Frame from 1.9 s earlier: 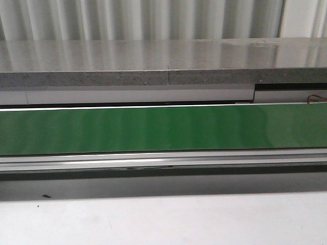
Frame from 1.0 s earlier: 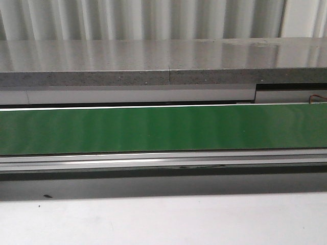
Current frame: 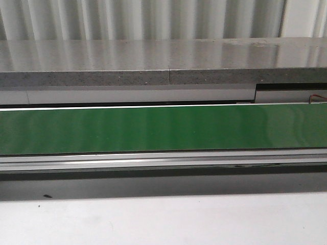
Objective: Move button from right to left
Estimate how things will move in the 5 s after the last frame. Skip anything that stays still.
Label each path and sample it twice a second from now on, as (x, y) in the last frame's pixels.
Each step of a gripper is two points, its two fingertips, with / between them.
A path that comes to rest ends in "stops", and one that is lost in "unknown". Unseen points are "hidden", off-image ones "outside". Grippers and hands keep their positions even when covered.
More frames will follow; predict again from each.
push button with yellow cap: hidden hidden hidden hidden hidden hidden hidden (326, 112) (321, 112) (301, 113) (276, 114)

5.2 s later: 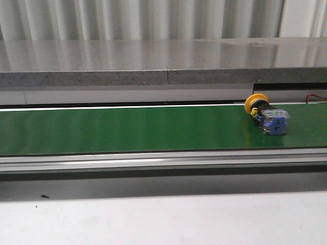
push button with yellow cap: (266, 114) (244, 115) (221, 116) (197, 116) (173, 117) (149, 117) (132, 116) (115, 114) (51, 94) (0, 78) hidden
robot's left gripper: outside outside outside outside (2, 93)/(51, 68) (99, 113)/(147, 91) (102, 132)/(150, 121) (107, 129)/(126, 126) (47, 89)/(67, 88) outside outside

